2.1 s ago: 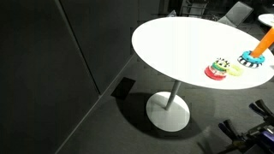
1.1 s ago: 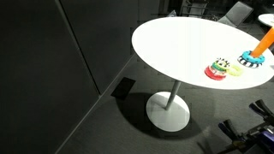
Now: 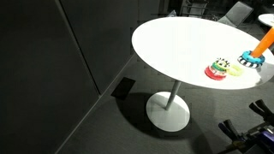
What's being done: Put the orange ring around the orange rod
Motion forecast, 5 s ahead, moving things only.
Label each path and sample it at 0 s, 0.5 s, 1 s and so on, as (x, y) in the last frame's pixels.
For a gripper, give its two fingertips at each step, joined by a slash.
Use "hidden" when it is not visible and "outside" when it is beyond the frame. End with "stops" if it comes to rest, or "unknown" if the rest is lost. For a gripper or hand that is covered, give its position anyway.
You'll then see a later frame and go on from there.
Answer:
orange-yellow ring: (235, 70) (235, 70) (235, 70) (235, 70) (235, 70) (235, 70) (235, 70) (236, 70) (238, 68) (241, 62) (252, 49)
black robot gripper: outside outside outside outside (249, 64)/(257, 63) (240, 65)/(250, 65) (237, 65)/(247, 66) (236, 67)/(246, 67) (238, 66)/(245, 65) (242, 61)/(247, 62) outside

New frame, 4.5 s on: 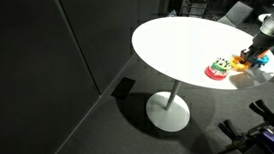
orange-yellow ring: (240, 63) (251, 50) (263, 36) (272, 25) hidden hidden hidden hidden hidden hidden (272, 27)

